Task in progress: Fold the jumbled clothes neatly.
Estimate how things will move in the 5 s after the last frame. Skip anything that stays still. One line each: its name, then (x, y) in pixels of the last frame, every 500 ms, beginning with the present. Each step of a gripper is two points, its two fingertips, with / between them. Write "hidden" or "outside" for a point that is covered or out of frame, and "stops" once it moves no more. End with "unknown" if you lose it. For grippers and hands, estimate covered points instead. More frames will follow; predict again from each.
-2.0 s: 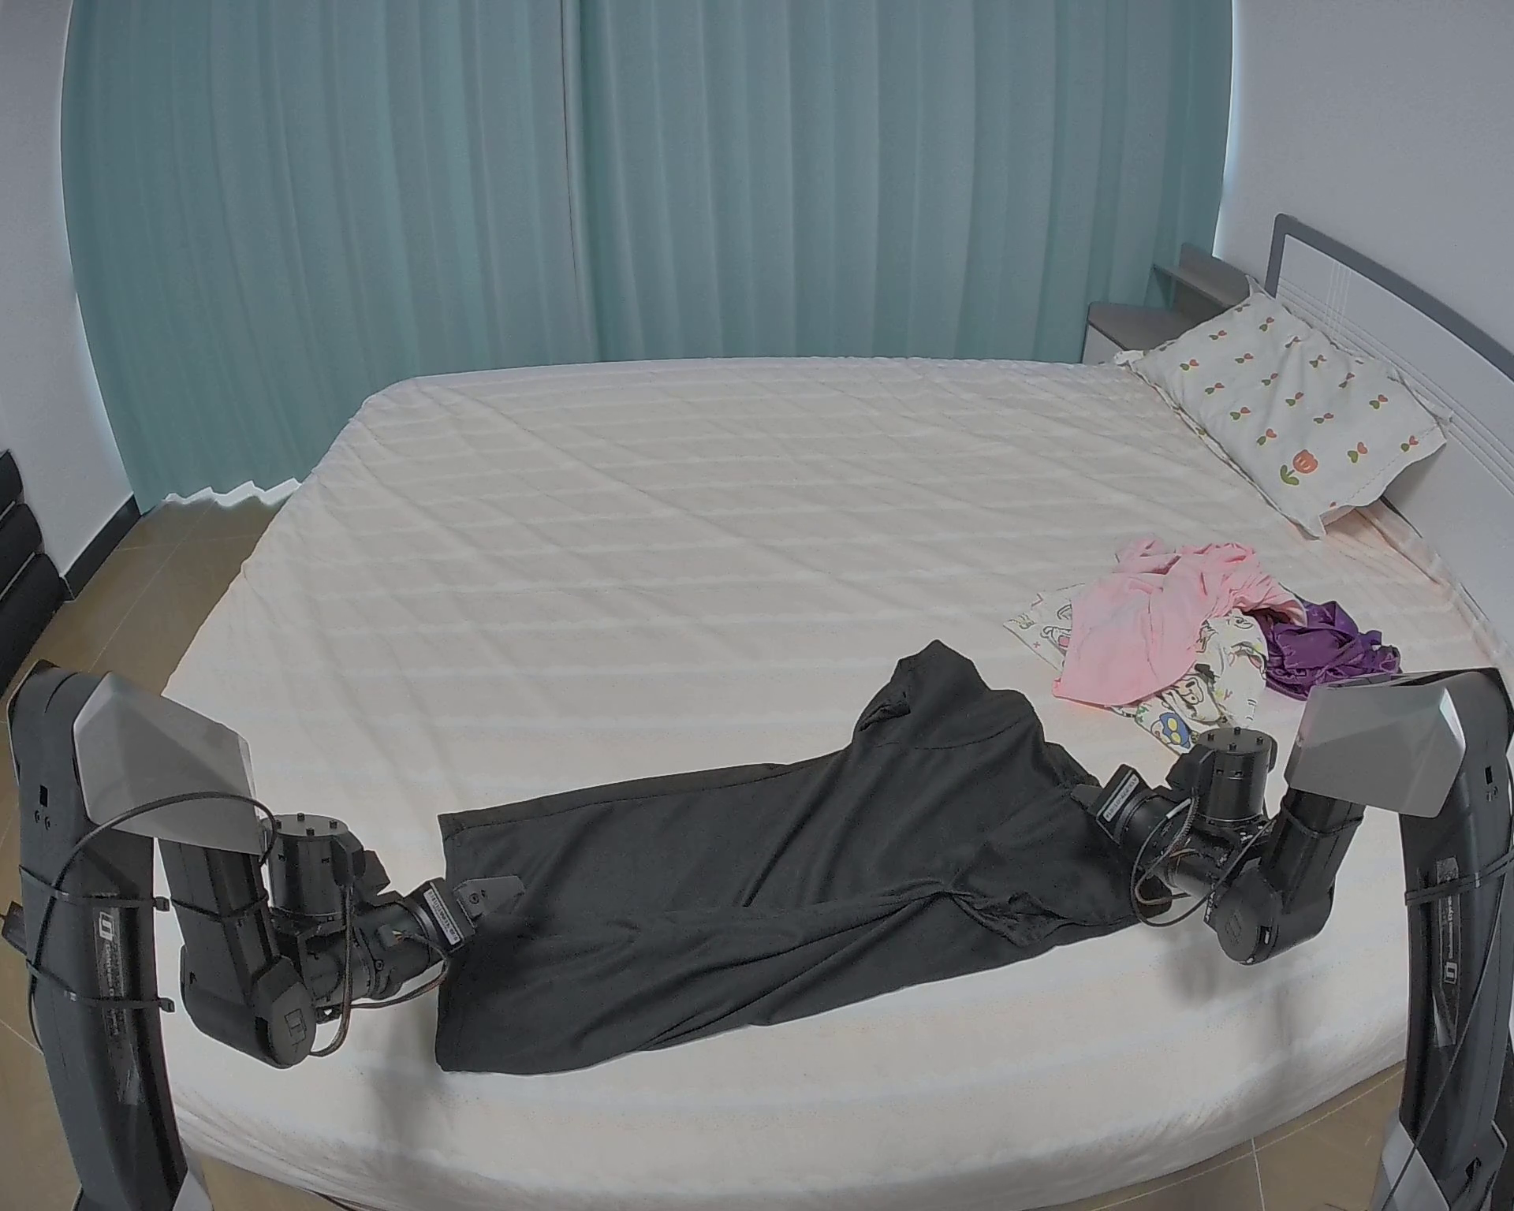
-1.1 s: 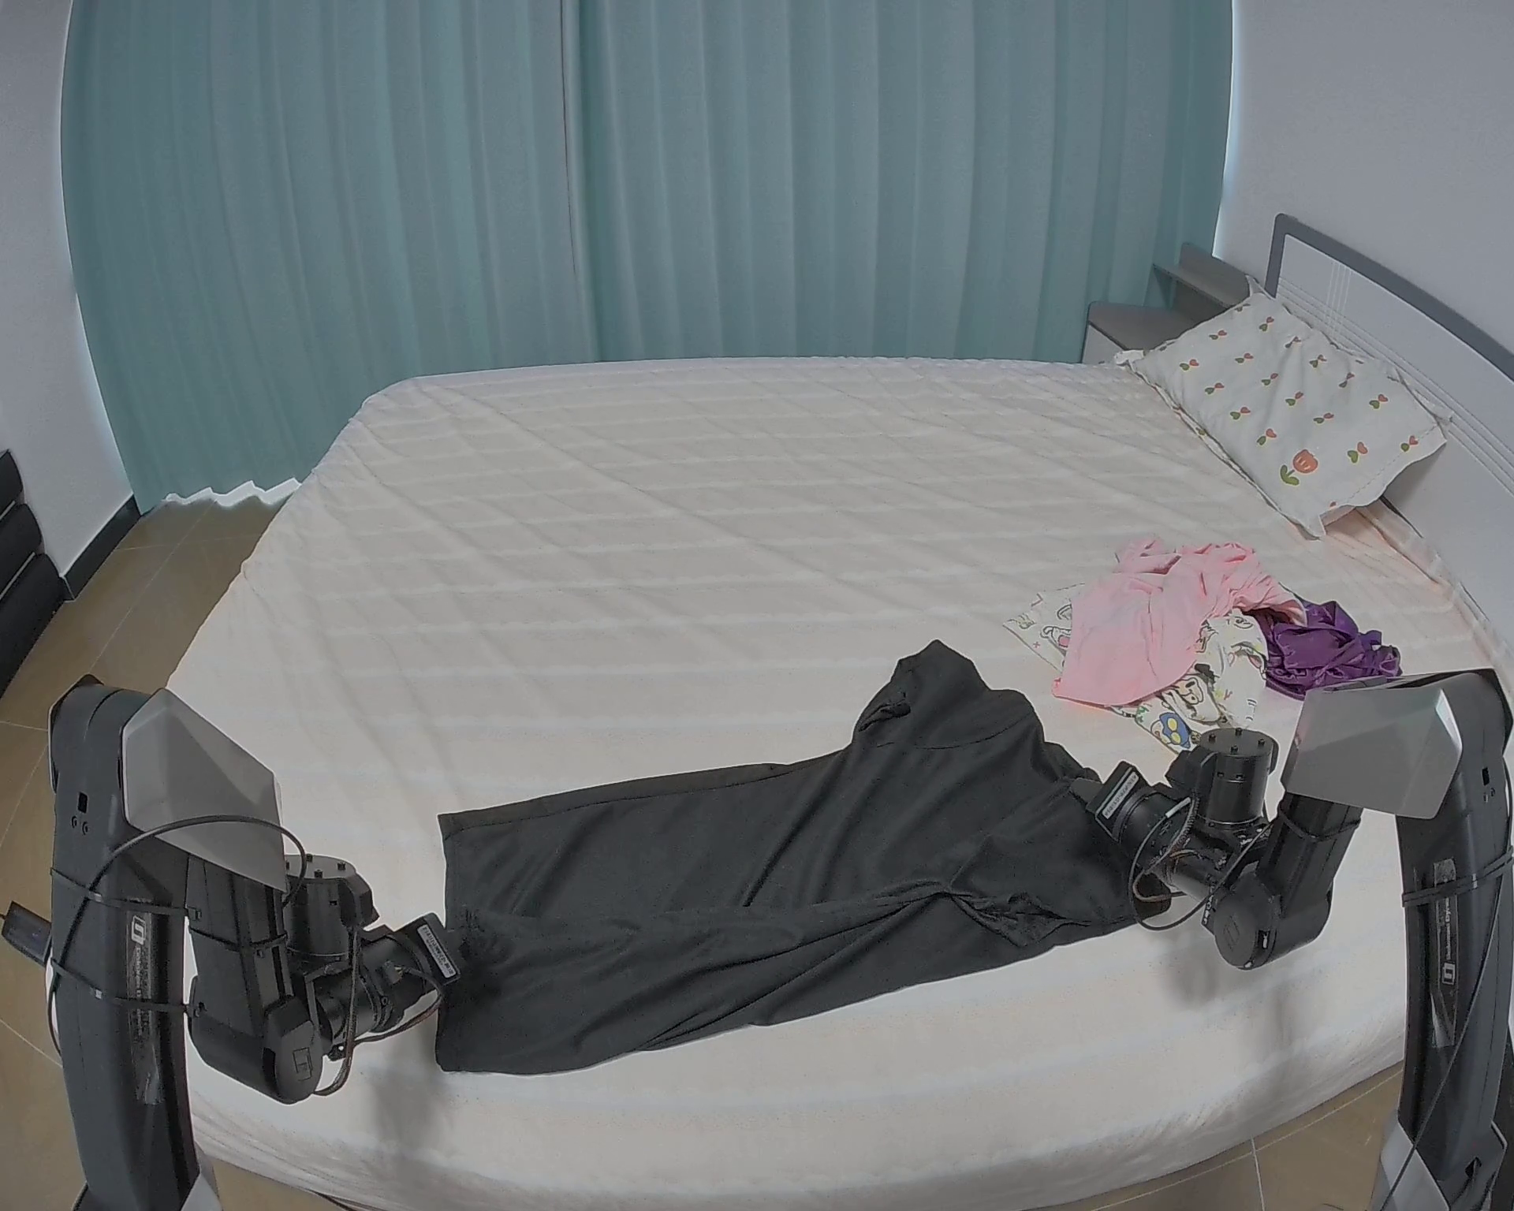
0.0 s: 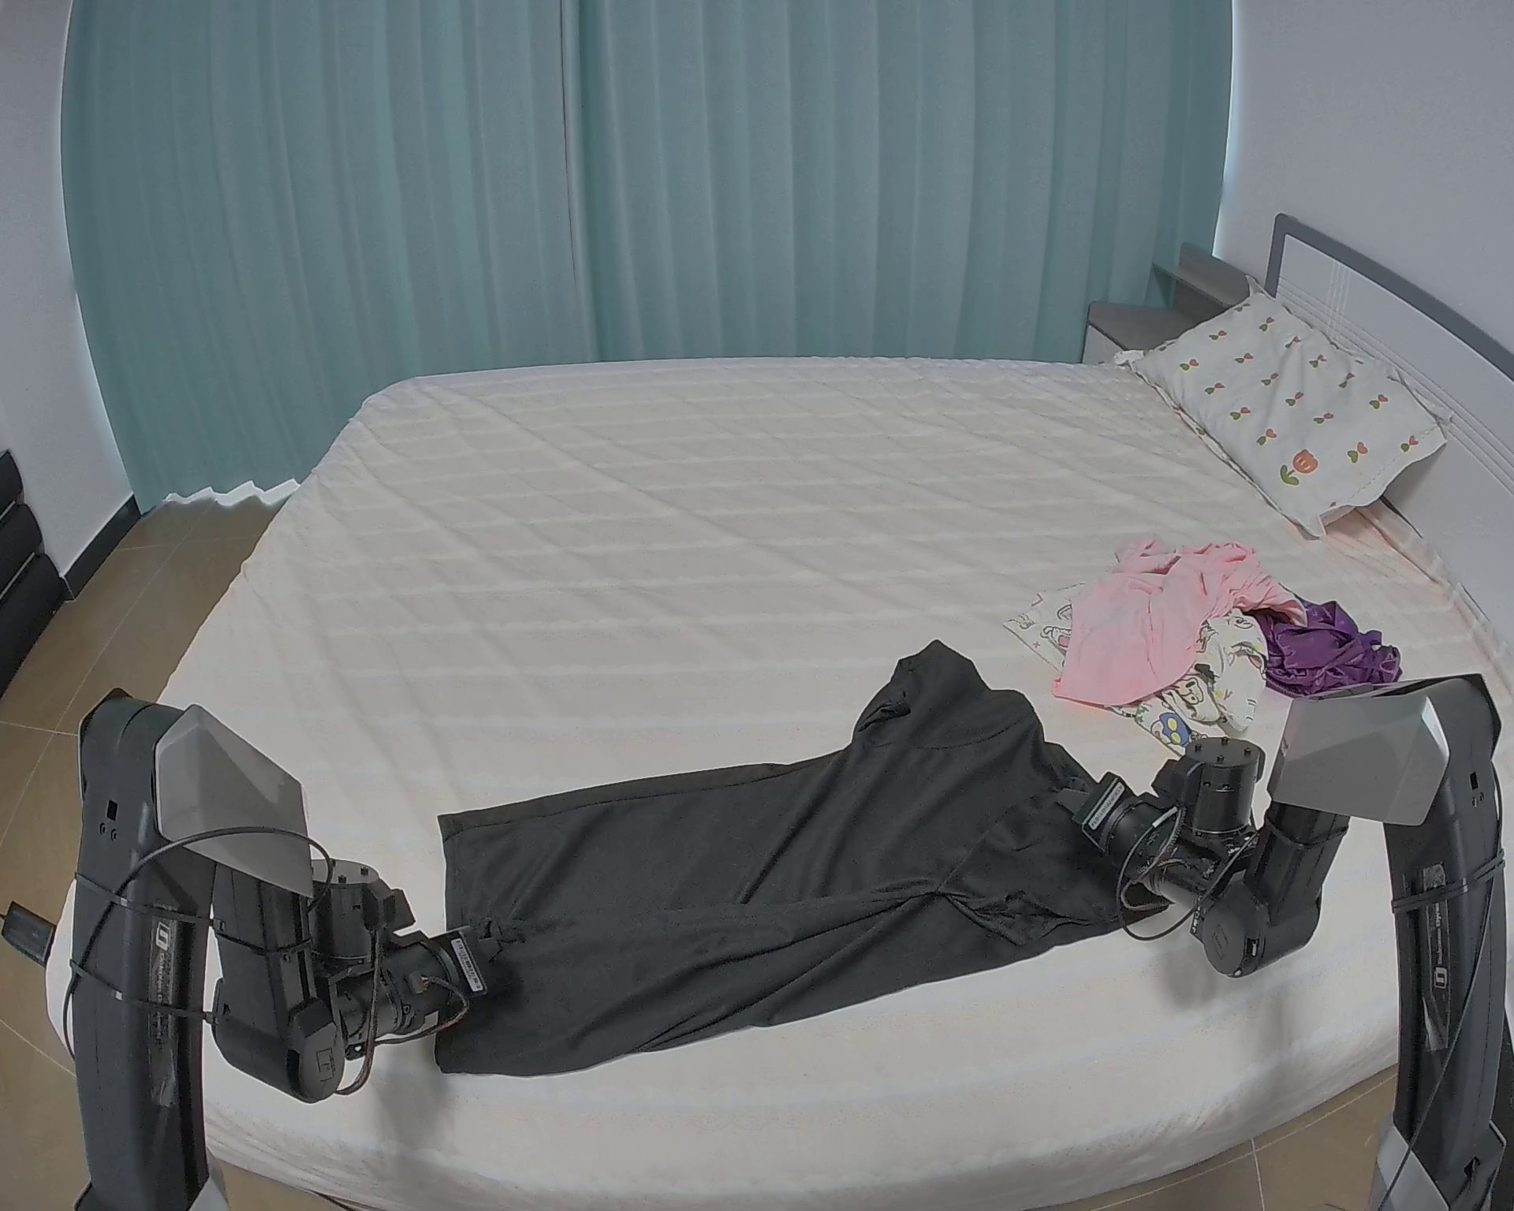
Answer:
black T-shirt: (795, 875) (791, 873) (790, 869) (790, 868) (783, 876) (774, 886) (765, 895) (760, 899) (755, 898) stops
robot's left gripper: (488, 944)/(493, 942) (447, 925)/(451, 922) (448, 922)/(452, 919) (423, 950)/(492, 902) (407, 939)/(465, 873) (405, 932)/(463, 866) (397, 901)/(454, 835) (373, 857)/(441, 804) (394, 865)/(436, 833) (387, 802)/(391, 798) (380, 799)/(384, 794)
robot's right gripper: (1064, 794)/(1067, 797) (1071, 785)/(1074, 788) (1076, 771)/(1079, 774) (1044, 761)/(1094, 810) (1070, 742)/(1111, 802) (1072, 743)/(1113, 804) (1067, 744)/(1109, 805) (1062, 749)/(1104, 808) (1058, 751)/(1101, 809) (1026, 746)/(1084, 792) (957, 674)/(1029, 705)

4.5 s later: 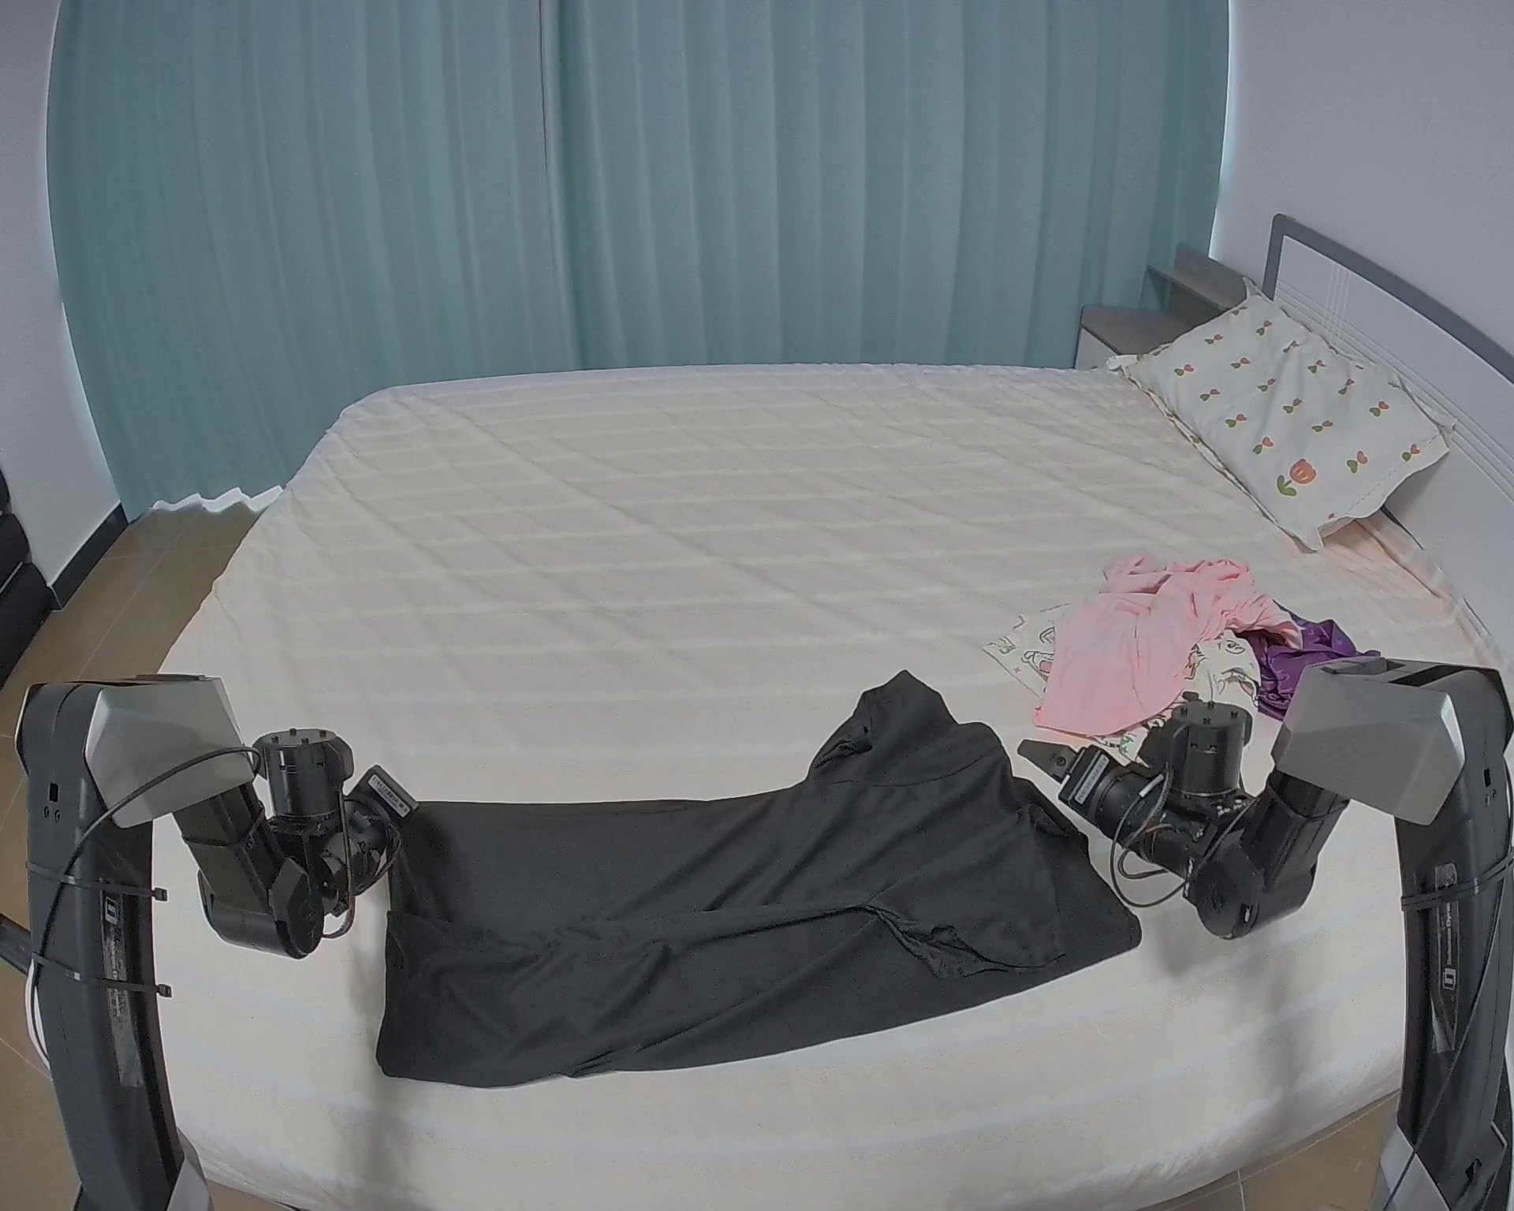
black T-shirt: (748, 892) (748, 889) (748, 889) (749, 887) (755, 875) (754, 878) (751, 898) (757, 922) stops
robot's left gripper: (387, 802)/(391, 798) (380, 799)/(384, 794) (382, 806)/(385, 801) (382, 807)/(385, 802) (377, 798)/(380, 793) (372, 800)/(375, 795) (363, 829)/(366, 824) (383, 948)/(393, 941) (353, 1011)/(424, 961) (354, 941)/(394, 857) (389, 977)/(434, 896)
robot's right gripper: (1026, 746)/(1084, 792) (957, 674)/(1029, 705) (922, 705)/(994, 728) (955, 714)/(959, 715) (974, 665)/(978, 667) (982, 675)/(987, 676) (1016, 719)/(1020, 720) (1030, 801)/(1047, 805) (1029, 767)/(1095, 796) (961, 775)/(1036, 801) (975, 777)/(1050, 803)

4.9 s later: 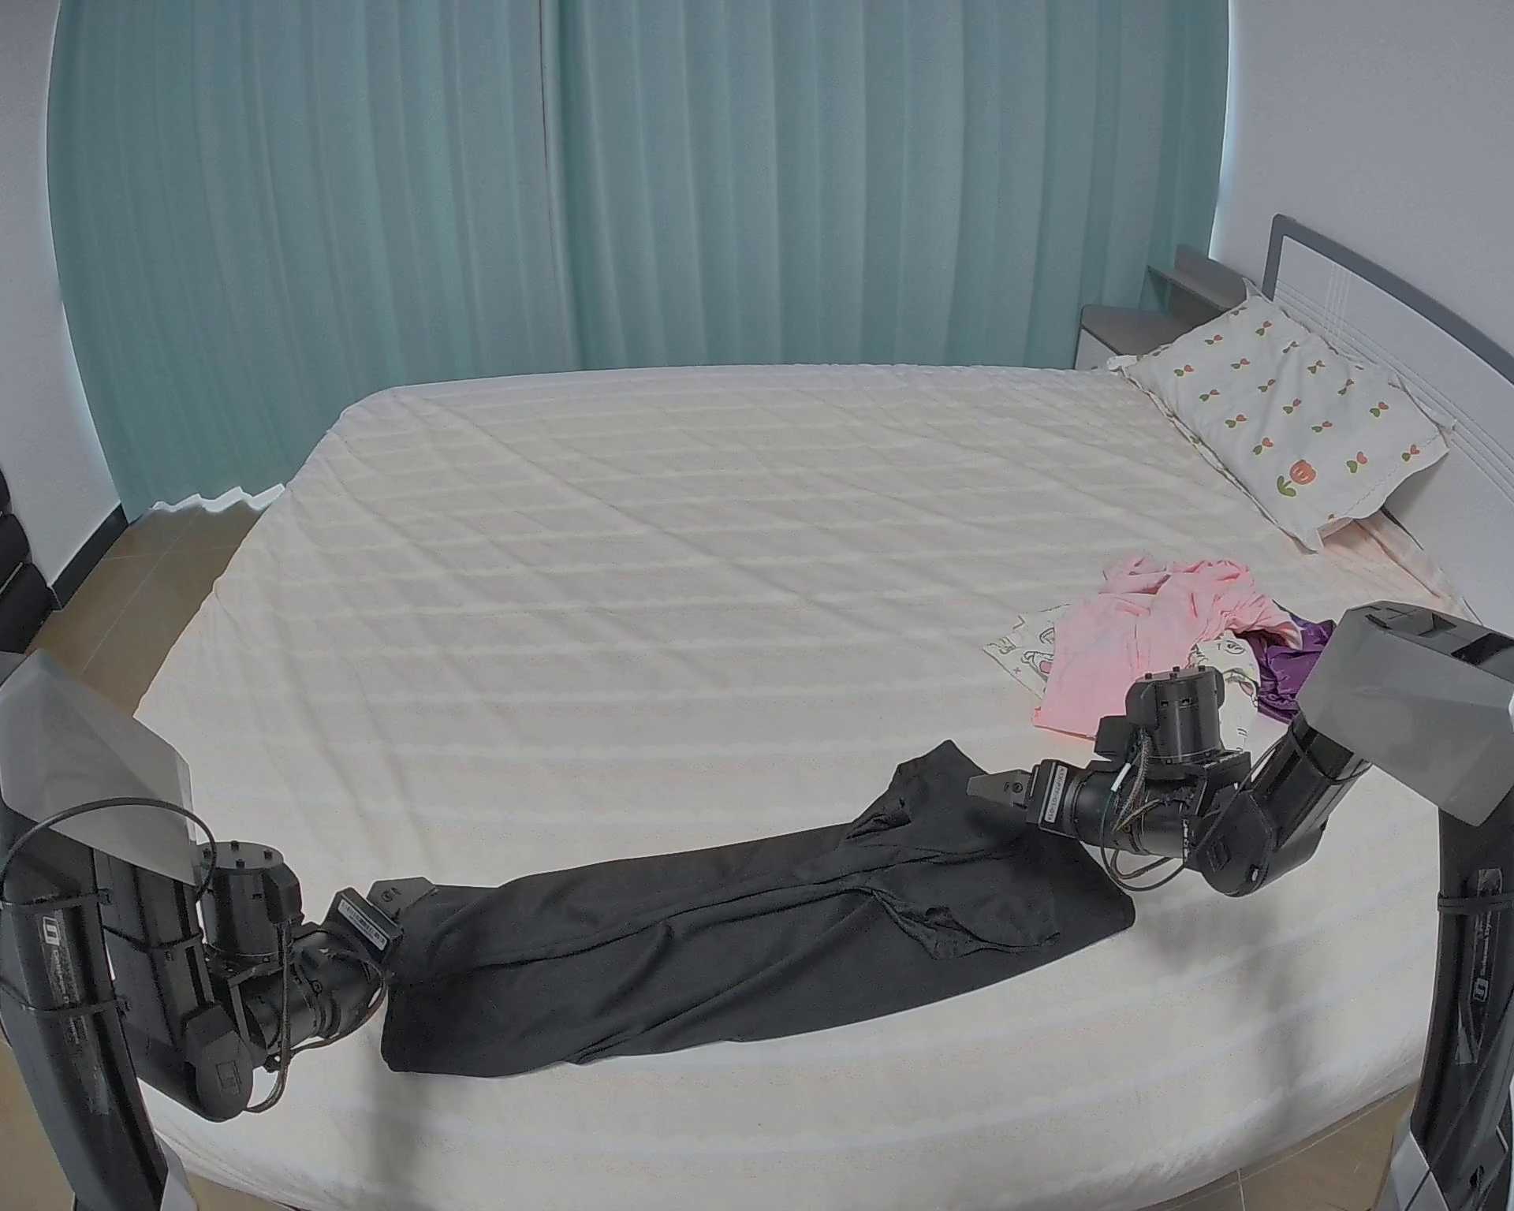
robot's left gripper: (383, 968)/(426, 887) (397, 996)/(444, 916) (397, 1000)/(445, 921) (397, 1001)/(444, 922) (397, 1000)/(445, 922) (385, 963)/(433, 884) (365, 938)/(418, 867) (382, 943)/(385, 939) (359, 947)/(362, 943) (347, 983)/(399, 914) (352, 989)/(402, 916)
robot's right gripper: (974, 784)/(1050, 808) (978, 771)/(1051, 798) (1016, 815)/(1019, 817) (1059, 852)/(1063, 852) (1029, 818)/(1103, 834) (1012, 799)/(1086, 819) (1010, 806)/(1083, 826) (1010, 806)/(1083, 826) (1010, 806)/(1083, 826) (970, 790)/(1049, 807) (862, 786)/(951, 798)

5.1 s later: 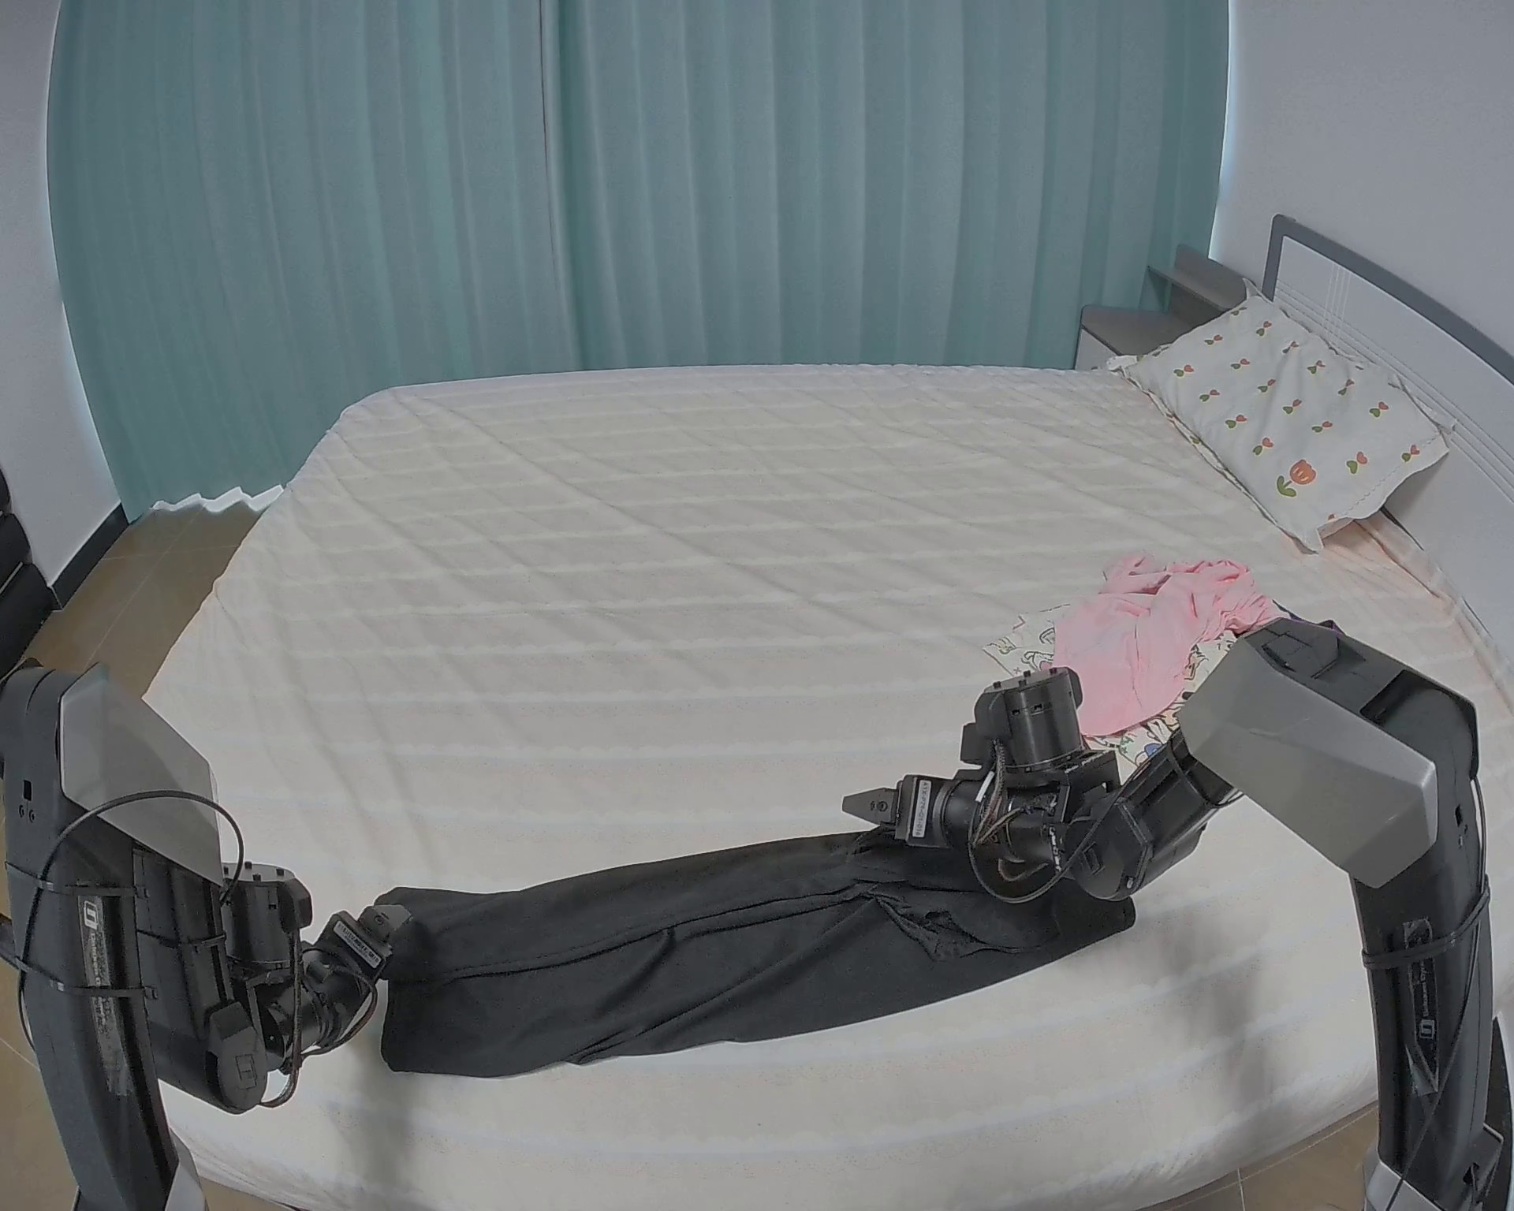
robot's left gripper: (353, 991)/(402, 917) (352, 994)/(402, 920) (352, 994)/(402, 920) (352, 994)/(402, 920) (352, 993)/(402, 919) (353, 992)/(402, 918) (356, 995)/(403, 919) (330, 958)/(390, 892) (370, 976)/(447, 941) (380, 972)/(459, 944) (389, 968)/(468, 940)
robot's right gripper: (852, 799)/(940, 810) (828, 819)/(913, 838) (807, 707)/(877, 754) (857, 757)/(938, 782) (913, 816)/(995, 838) (956, 802)/(1037, 838) (1005, 798)/(1077, 845) (1004, 847)/(1078, 890) (993, 863)/(1068, 902) stops

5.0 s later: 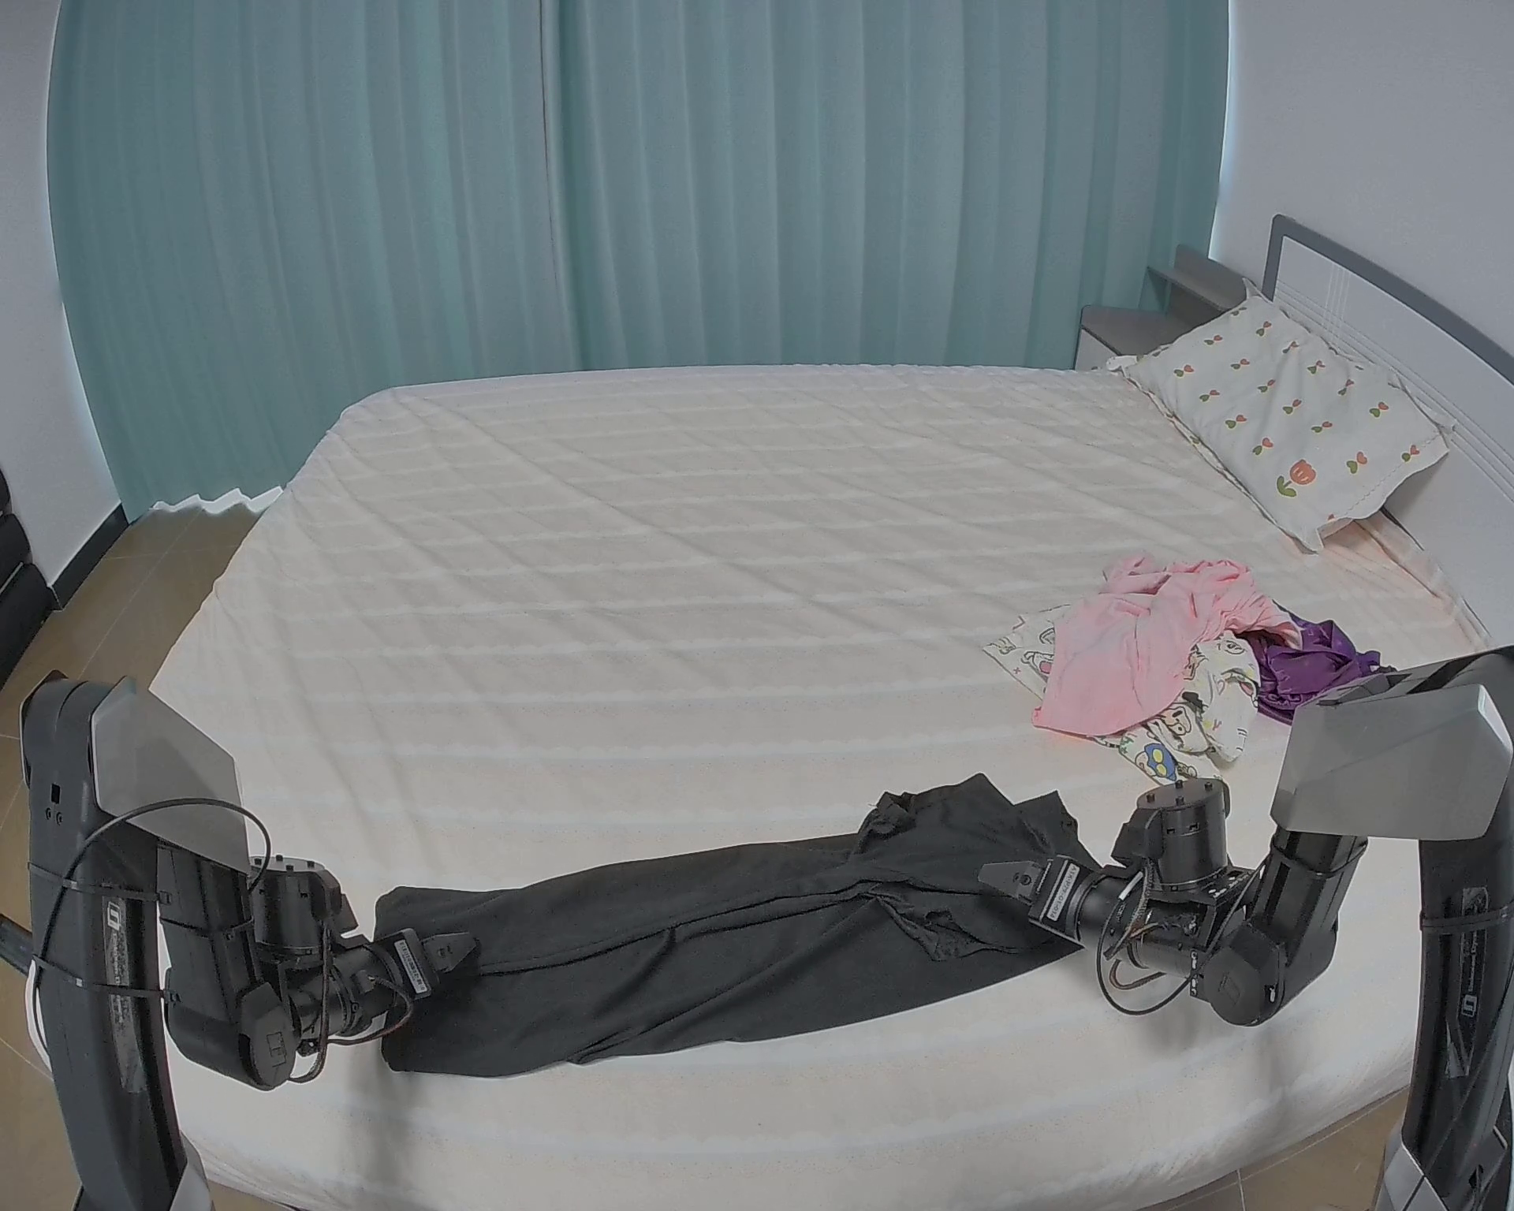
black T-shirt: (757, 934) (750, 937) (714, 951) (704, 955) (693, 958) (671, 957) (635, 951) (601, 946) (568, 941) (568, 941) (575, 919)
robot's left gripper: (389, 968)/(468, 940) (412, 955)/(418, 953) (356, 936)/(361, 933) (254, 915)/(257, 910) (335, 897)/(340, 892) (455, 920)/(462, 915) (543, 878)/(550, 872) (626, 865)/(633, 859) (622, 884)/(691, 822) (575, 890)/(650, 796) (515, 961)/(576, 864)
robot's right gripper: (987, 869)/(1062, 908) (988, 870)/(1062, 908) (997, 859)/(1069, 899) (1003, 851)/(1075, 893) (1005, 846)/(1075, 890) (1010, 836)/(1079, 882) (1017, 826)/(1085, 873) (1016, 829)/(1083, 875) (1013, 833)/(1081, 879) (1008, 840)/(1076, 885) (996, 846)/(1065, 890)

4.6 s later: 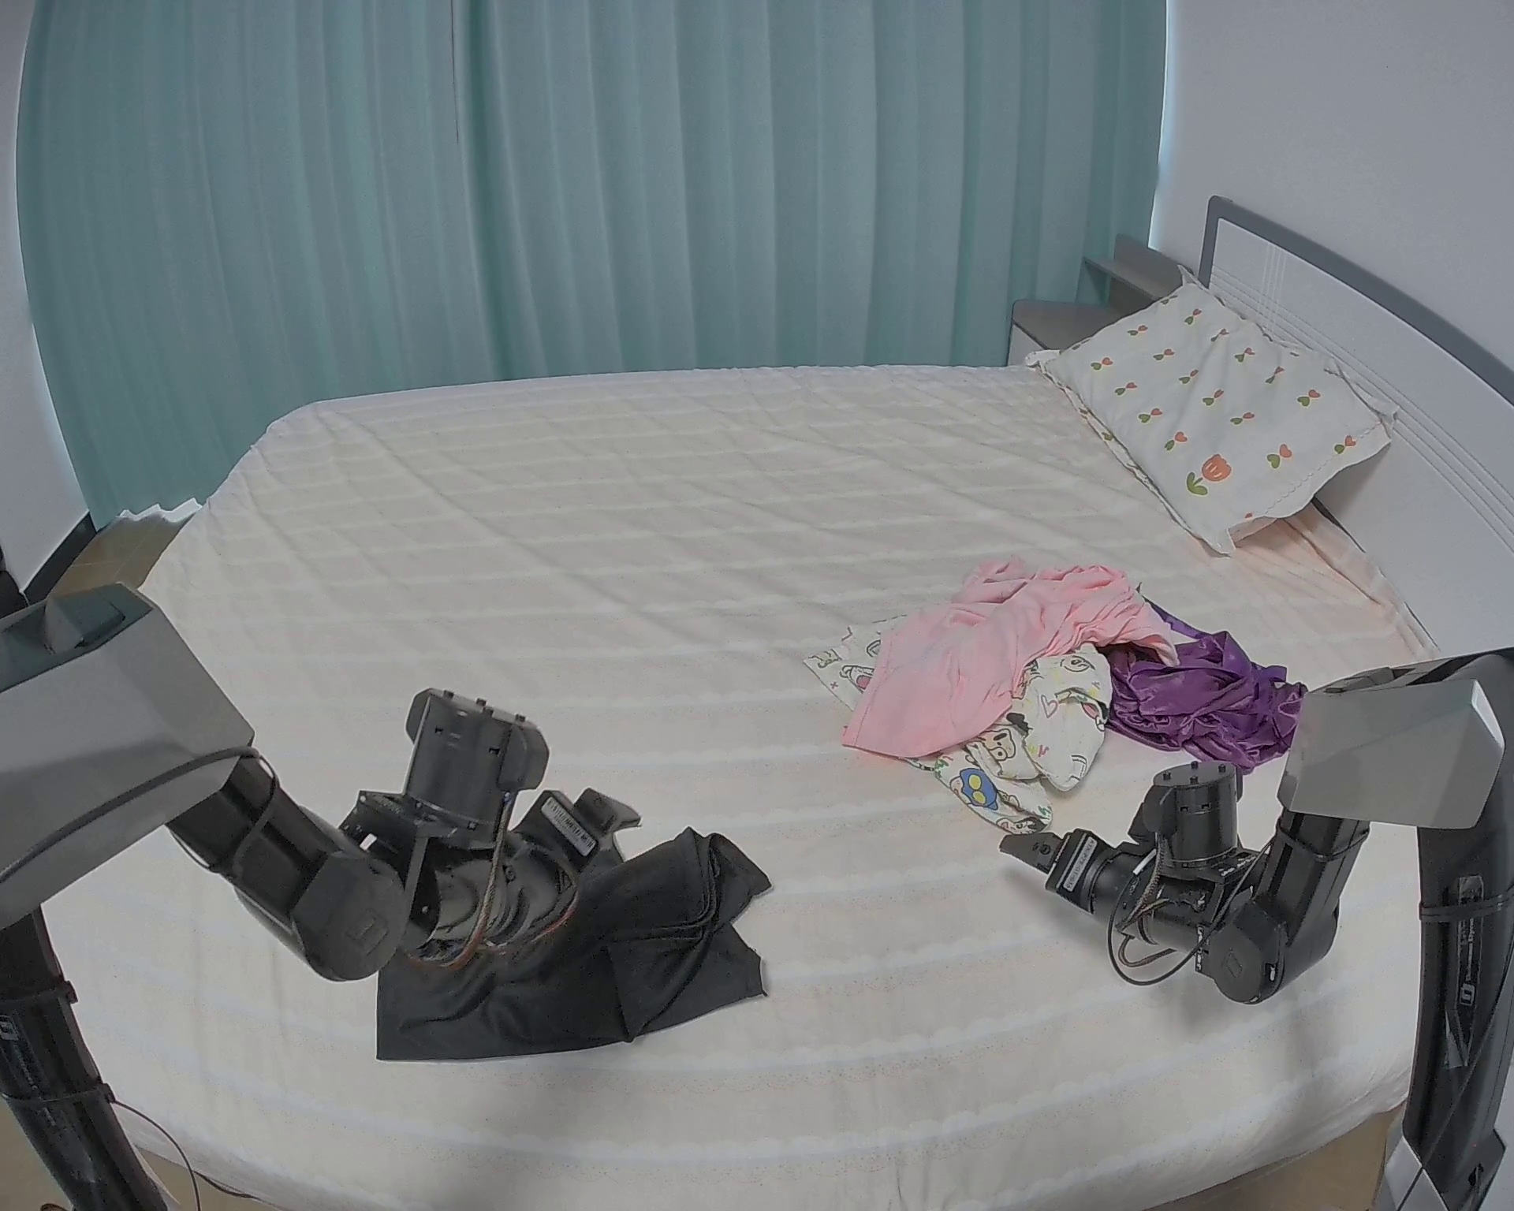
black T-shirt: (568, 941) (577, 916) (595, 895) (678, 900) (778, 903) (804, 915) stops
robot's left gripper: (559, 910)/(633, 817) (513, 964)/(574, 868) (469, 955)/(518, 856) (422, 915)/(457, 814) stops
robot's right gripper: (1008, 840)/(1076, 885) (991, 848)/(1062, 891) (969, 850)/(1042, 891) (905, 867)/(988, 897) (865, 866)/(958, 882) (874, 891)/(977, 890) (967, 893)/(1066, 898) (1004, 904)/(1102, 911) (952, 892)/(1032, 913) (924, 893)/(996, 910) (982, 911)/(987, 912)

